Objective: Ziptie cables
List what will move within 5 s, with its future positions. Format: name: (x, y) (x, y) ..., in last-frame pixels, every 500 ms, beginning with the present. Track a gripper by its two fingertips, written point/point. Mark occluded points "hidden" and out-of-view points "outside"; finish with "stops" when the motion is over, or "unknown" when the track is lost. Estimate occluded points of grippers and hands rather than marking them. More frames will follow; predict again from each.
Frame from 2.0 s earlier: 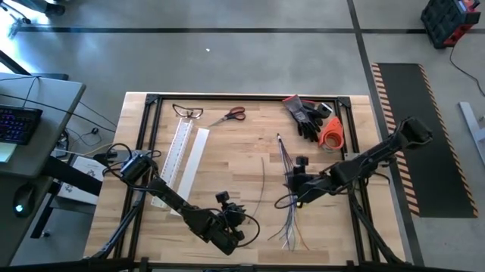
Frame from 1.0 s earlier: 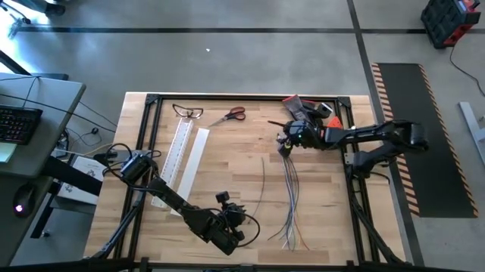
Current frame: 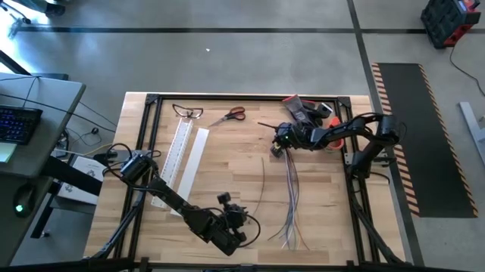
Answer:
bundle of coloured cables: (291, 196) (292, 202) (294, 212) (294, 214) (294, 215) (294, 216) (295, 214) (299, 208) (306, 202) (300, 195) (284, 191)
robot's left gripper: (247, 208)/(248, 210) (256, 205)/(257, 207) (286, 195)/(287, 205) (295, 177)/(296, 187) (298, 179)/(298, 192) (308, 179)/(310, 197) (313, 172)/(319, 188) (313, 173)/(318, 186) (312, 183)/(314, 189) (298, 186)/(298, 187) (251, 176)/(251, 176)
robot's right gripper: (275, 140)/(276, 140) (274, 146)/(274, 146) (291, 175)/(291, 175) (300, 184)/(300, 184) (300, 184)/(300, 184) (300, 184)/(300, 184) (303, 188)/(303, 188) (325, 197)/(325, 197) (354, 200)/(354, 200) (358, 196)/(358, 196) (304, 181)/(304, 181)

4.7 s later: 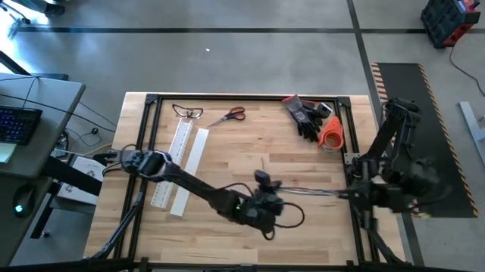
bundle of coloured cables: (293, 193) (277, 190) (262, 186) (254, 186) (251, 186) (249, 185) stops
robot's left gripper: (280, 180)/(280, 180) (243, 178)/(243, 178) (234, 180)/(234, 180) (217, 180)/(217, 180) (214, 185)/(214, 185) (208, 172)/(211, 179) (203, 166)/(208, 175) (194, 161)/(200, 170) (194, 173)/(201, 183) (230, 222)/(231, 228) (234, 217)/(236, 223)
robot's right gripper: (338, 194)/(338, 194) (297, 176)/(297, 176) (298, 175)/(298, 175) (299, 178)/(299, 178) (300, 181)/(301, 177) (300, 182)/(301, 176) (304, 178)/(306, 172) (299, 184)/(300, 178) (298, 183)/(299, 177) (296, 179)/(297, 174) (295, 180)/(296, 175)

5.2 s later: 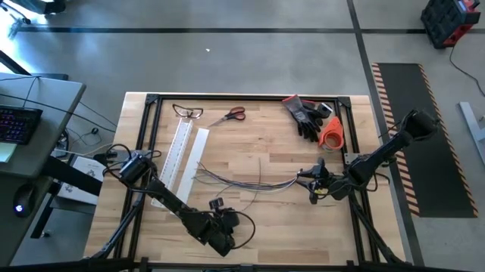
black zip tie: (255, 192) (255, 191) (255, 191) (255, 191) (259, 188) (261, 185) (262, 184) (263, 182) stops
robot's left gripper: (233, 215)/(234, 220) (228, 214)/(229, 219) (232, 216)/(233, 221) (236, 216)/(236, 217) (248, 209)/(248, 209) (255, 206)/(255, 206) (257, 207)/(257, 207) (258, 207)/(258, 209) (256, 200)/(257, 209) (262, 199)/(264, 207) (260, 200)/(263, 208)
robot's right gripper: (295, 181)/(296, 175) (295, 181)/(296, 176) (295, 181)/(296, 176) (294, 184)/(295, 179) (289, 199)/(288, 192) (269, 210)/(269, 203) (258, 208)/(258, 202) (258, 206)/(258, 206) (273, 195)/(273, 195) (264, 198)/(264, 198) (263, 196)/(263, 196)

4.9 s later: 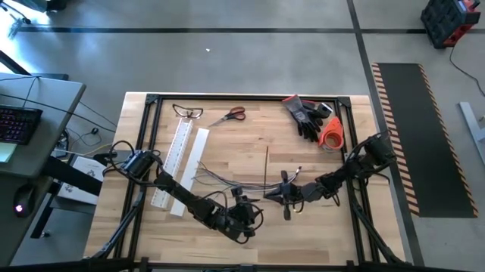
robot's left gripper: (260, 200)/(263, 208) (261, 199)/(264, 207) (265, 197)/(267, 204) (266, 201)/(267, 203) (267, 205)/(267, 205) (270, 208)/(270, 208) (270, 208)/(270, 208) (270, 208)/(270, 208) (270, 208)/(270, 208) (268, 212)/(268, 212) (265, 211)/(265, 211)
robot's right gripper: (263, 196)/(263, 196) (263, 198)/(263, 198) (263, 202)/(263, 202) (264, 206)/(264, 206) (269, 210)/(267, 205) (270, 211)/(269, 208) (267, 211)/(267, 211) (270, 209)/(270, 209) (269, 211)/(269, 211) (267, 198)/(267, 198) (267, 168)/(268, 163)

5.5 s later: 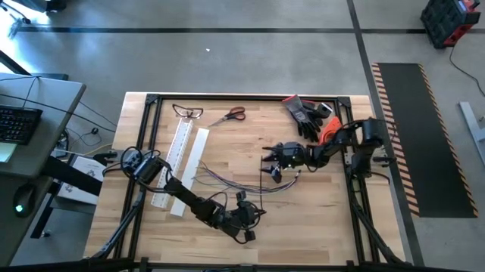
black zip tie: (261, 187) (261, 187) (261, 190) (261, 198) (260, 202) (261, 206) (261, 209) stops
robot's right gripper: (260, 171)/(261, 162) (258, 172)/(259, 168) (257, 175)/(257, 175) (259, 188)/(259, 188) (259, 193)/(259, 193) (255, 194)/(255, 194) (256, 198)/(256, 198) (256, 201)/(256, 201) (255, 202)/(255, 202) stops

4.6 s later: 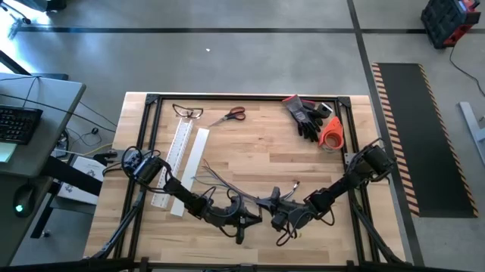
robot's left gripper: (262, 220)/(262, 220) (262, 220)/(262, 220) (263, 219)/(263, 219) (261, 215)/(261, 215) (258, 207)/(259, 208) (263, 195)/(265, 202) (261, 199)/(263, 205) (264, 192)/(266, 197) (269, 190)/(271, 195) stops
robot's right gripper: (256, 203)/(256, 203) (255, 205)/(255, 205) (258, 207)/(258, 207) (261, 210)/(261, 210) (260, 207)/(260, 207) (260, 206)/(260, 206) (259, 205)/(259, 205) (265, 194)/(265, 194) (267, 195)/(267, 195) (268, 193)/(268, 192) (274, 194)/(274, 185)

